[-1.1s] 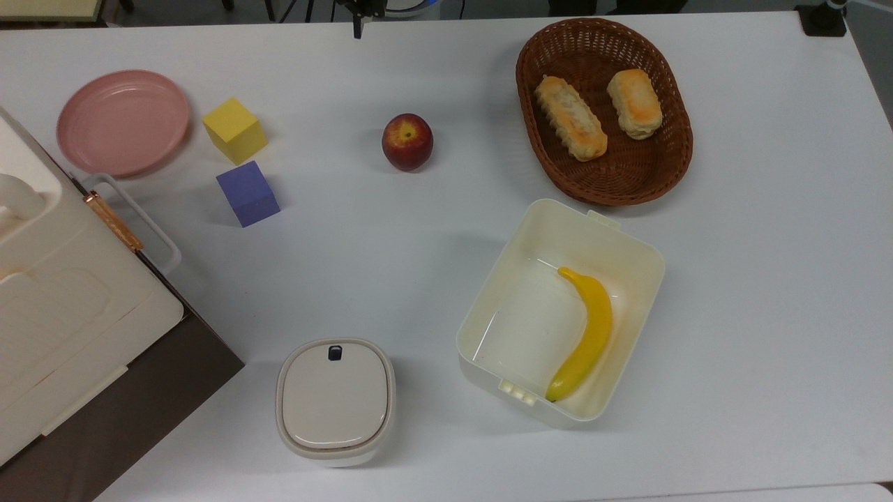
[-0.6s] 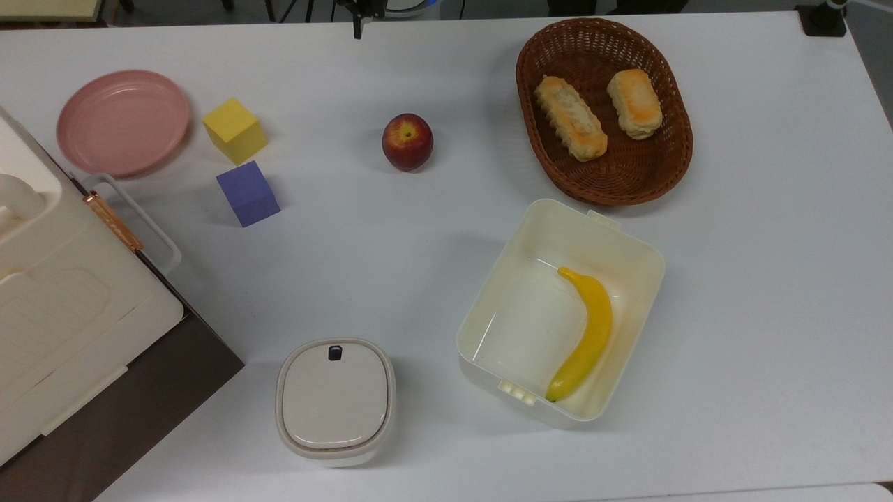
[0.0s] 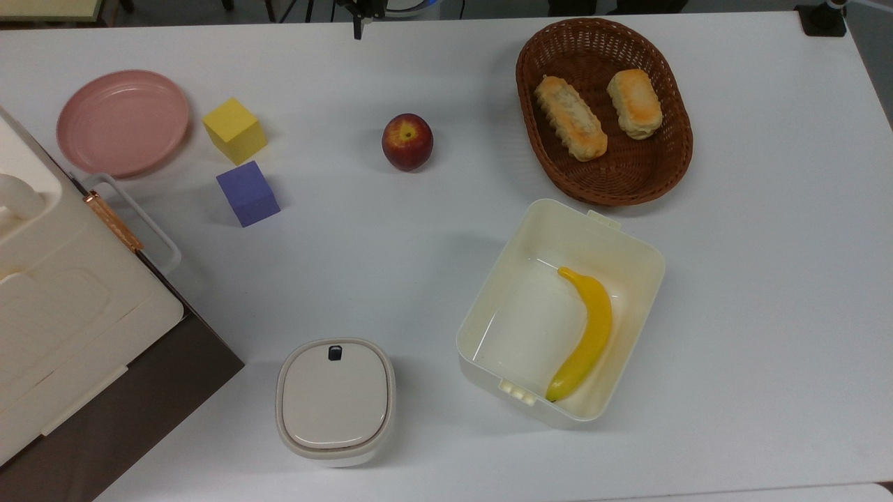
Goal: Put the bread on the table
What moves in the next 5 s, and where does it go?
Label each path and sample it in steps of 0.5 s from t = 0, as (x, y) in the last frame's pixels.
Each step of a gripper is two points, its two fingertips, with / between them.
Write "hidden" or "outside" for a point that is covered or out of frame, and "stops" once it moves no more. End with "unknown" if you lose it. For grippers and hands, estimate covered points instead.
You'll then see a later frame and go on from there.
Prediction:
gripper: (281, 21)/(357, 36) (327, 33)/(402, 42) (473, 38)/(543, 29) (555, 26)/(619, 15) (603, 70)/(659, 58) (620, 105)/(671, 95) (619, 106)/(670, 96) (594, 96)/(645, 88) (591, 101)/(642, 92) (601, 102)/(651, 92) (607, 99)/(656, 88)

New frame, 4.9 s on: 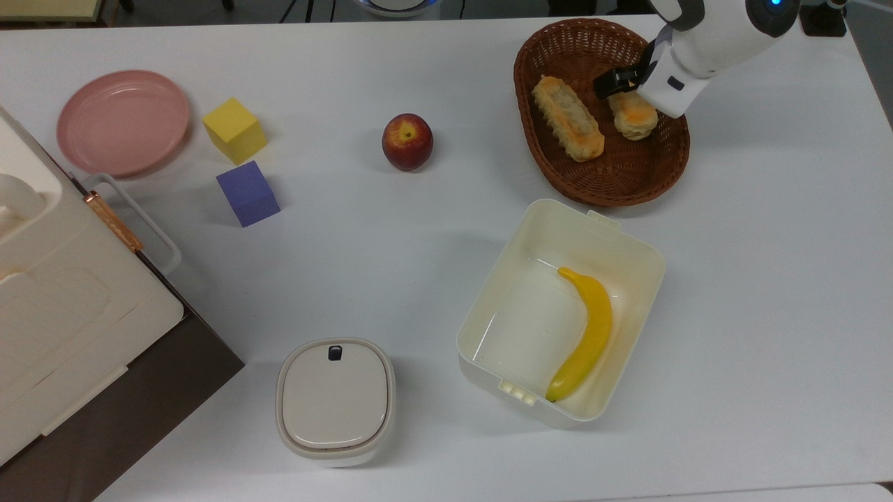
short golden bread roll: (632, 105) (632, 105) (633, 105) (628, 105) (601, 83) (538, 109) (456, 137) (385, 153) (335, 176) (317, 172) (314, 172)
gripper: (605, 100)/(654, 89) (607, 98)/(657, 87) (605, 108)/(652, 98) (620, 107)/(634, 104) (595, 77)/(612, 75) (526, 104)/(544, 102) (451, 128)/(472, 129) (372, 132)/(403, 138) (323, 114)/(388, 130) (313, 80)/(385, 97) (311, 34)/(388, 50)

